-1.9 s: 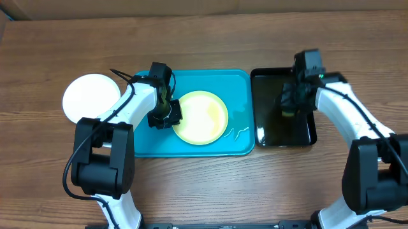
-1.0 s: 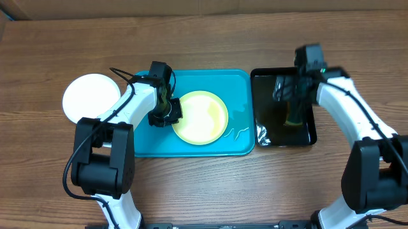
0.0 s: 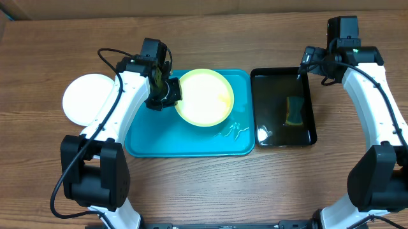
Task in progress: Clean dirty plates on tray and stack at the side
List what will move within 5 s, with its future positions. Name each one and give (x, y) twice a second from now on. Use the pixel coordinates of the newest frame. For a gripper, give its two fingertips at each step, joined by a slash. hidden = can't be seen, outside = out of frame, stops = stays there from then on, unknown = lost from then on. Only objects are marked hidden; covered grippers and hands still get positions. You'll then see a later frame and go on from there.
yellow plate: (204, 97) (226, 97) (252, 100) (258, 96) (266, 87) (273, 80) (275, 74) (264, 74) (252, 73) (240, 73) (174, 83)
robot's left gripper: (176, 102)/(176, 102) (198, 97)/(199, 97) (224, 104)/(224, 104) (224, 94)/(224, 94) (229, 77)/(229, 77) (249, 75)/(249, 75) (253, 66)/(253, 66) (266, 69)/(266, 69) (257, 79)/(257, 79) (206, 71)/(206, 71) (115, 90)/(115, 90)
robot's right gripper: (307, 68)/(340, 72) (307, 68)/(340, 72) (307, 68)/(340, 72) (334, 68)/(367, 79) (373, 80)/(403, 100) stops

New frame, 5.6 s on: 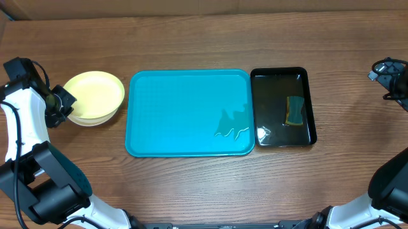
robot's left gripper: (70, 112)/(70, 112) (65, 113)/(65, 113) (62, 117)/(82, 95) (98, 102)/(117, 84) stops
robot's right gripper: (373, 80)/(403, 100) (373, 80)/(403, 100) (373, 80)/(403, 100) (373, 80)/(403, 100) (373, 80)/(403, 100) (373, 80)/(403, 100) (373, 54)/outside (312, 86)/(358, 78) (399, 166)/outside (351, 130)/(396, 121) (315, 122)/(352, 119)

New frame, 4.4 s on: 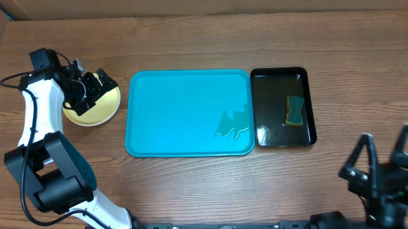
robot's left gripper: (97, 103)/(117, 85) (97, 103)/(117, 85) (97, 103)/(117, 85) (97, 103)/(117, 85) (97, 103)/(117, 85) (98, 102)/(118, 84) (127, 72)/(157, 65) (122, 94)/(161, 99) (115, 122)/(153, 129) (112, 122)/(152, 133) (131, 132)/(162, 137)
robot's right gripper: (358, 131)/(406, 124) (322, 123)/(360, 119) (303, 127)/(336, 129) (299, 131)/(331, 133) stops

